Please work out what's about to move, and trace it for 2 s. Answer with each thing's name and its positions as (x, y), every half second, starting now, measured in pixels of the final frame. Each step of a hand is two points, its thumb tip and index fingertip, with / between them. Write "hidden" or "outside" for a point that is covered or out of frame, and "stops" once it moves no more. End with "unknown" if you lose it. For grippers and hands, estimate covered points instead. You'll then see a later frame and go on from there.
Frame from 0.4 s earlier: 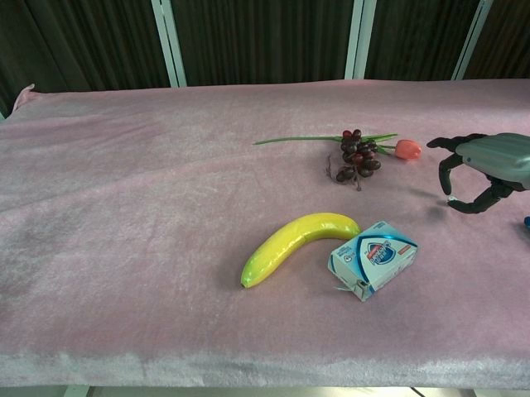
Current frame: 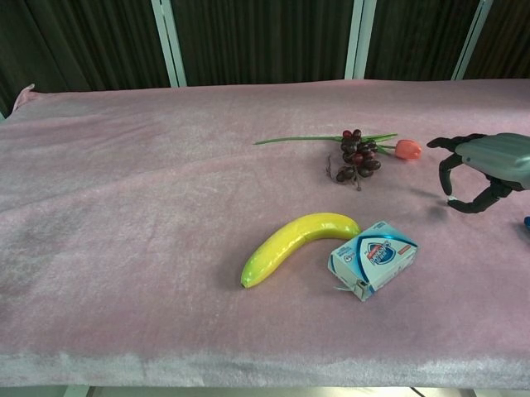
small white die: (452, 200) (450, 203) (444, 183) (432, 227) (446, 254)
five-fingered robot hand: (449, 203)/(448, 193) (448, 206)/(450, 198) (439, 186)/(446, 178) outside outside

